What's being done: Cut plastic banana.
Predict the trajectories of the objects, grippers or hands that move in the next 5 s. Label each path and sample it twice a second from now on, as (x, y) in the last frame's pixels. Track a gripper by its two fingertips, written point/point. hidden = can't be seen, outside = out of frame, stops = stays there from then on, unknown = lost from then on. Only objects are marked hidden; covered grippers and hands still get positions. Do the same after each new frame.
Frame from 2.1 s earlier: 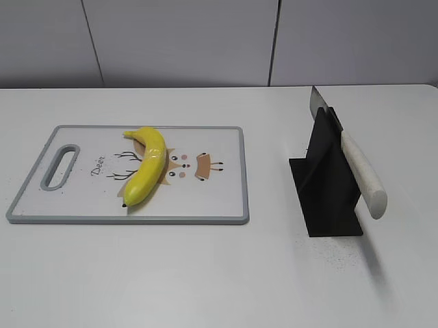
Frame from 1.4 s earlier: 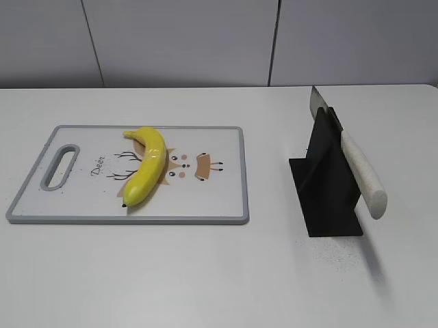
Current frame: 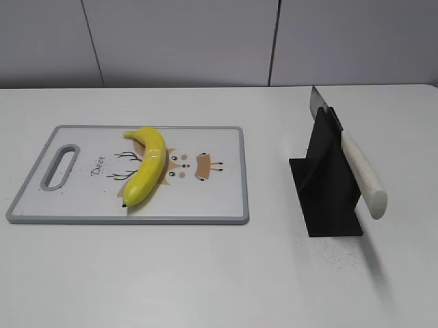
white-handled knife: (348, 152) (348, 152) (348, 152) (348, 152) (348, 152) (348, 152) (351, 151) (369, 101) (379, 42) (382, 17) (367, 12)
robot's right gripper: outside outside outside (354, 168)/(395, 164) (348, 186)/(387, 184) (354, 194)/(370, 194) (358, 190)/(374, 191) (391, 138)/(408, 139) (401, 47)/(418, 48) (412, 33)/(430, 34) (406, 38)/(422, 37)

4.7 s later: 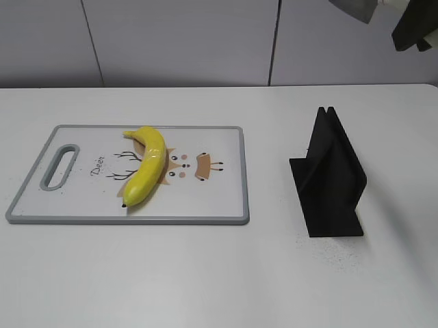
white-handled knife: (383, 7) (348, 19) (269, 49) (196, 74) (161, 91) (157, 88) (154, 86) (153, 91) (161, 105) (169, 125) (173, 144)
robot's left gripper: outside outside outside outside/(52, 32) (78, 36)/(71, 75) (95, 78)/(88, 107) (89, 89)/(87, 101) (95, 100)/(95, 101) (99, 108)/(99, 109) (115, 143)/(115, 144) (123, 146)/(123, 147)
robot's right gripper: (410, 34)/(428, 34) (393, 49)/(408, 46) (318, 64)/(329, 61) (250, 96)/(255, 89) (237, 97)/(237, 87) (233, 94)/(233, 85) (230, 93)/(230, 84) (225, 93)/(225, 84) (226, 109)/(226, 100) (230, 143)/(230, 136) (237, 164)/(237, 157)

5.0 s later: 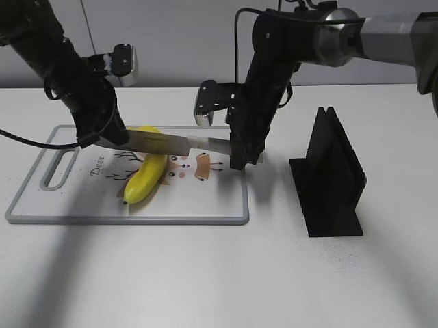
white-handled knife: (173, 144) (173, 144) (173, 142) (170, 115) (176, 90) (211, 77) (247, 64) (287, 64) (328, 86) (361, 102) (365, 109)
robot's left gripper: (123, 146)/(123, 147) (124, 149)/(124, 149) (124, 148)/(124, 149) (117, 119)/(117, 119) (113, 80)/(114, 95) outside/(107, 27) outside/(8, 12) outside outside outside outside
robot's right gripper: (237, 164)/(237, 157) (237, 164)/(237, 156) (237, 156)/(237, 148) (239, 123)/(240, 115) (238, 109)/(239, 101) (244, 100)/(245, 91) (272, 77)/(281, 71) (316, 104)/(330, 101) (352, 129)/(368, 128) (380, 153)/(396, 152) (417, 144)/(436, 144)

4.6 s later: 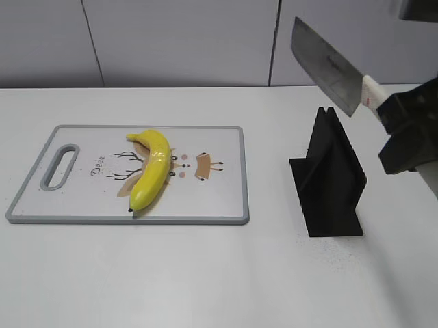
white-handled knife: (367, 105) (364, 109) (362, 114) (360, 119) (360, 123) (357, 135) (355, 153) (353, 162) stops
robot's right gripper: (391, 154)/(409, 153) (411, 135)/(430, 136) (385, 140)/(403, 141) (366, 159)/(382, 158) (366, 166)/(382, 166) (360, 176)/(376, 176) (360, 191)/(376, 191) (350, 199)/(390, 198) (340, 135)/(396, 129) (436, 137)/outside outside

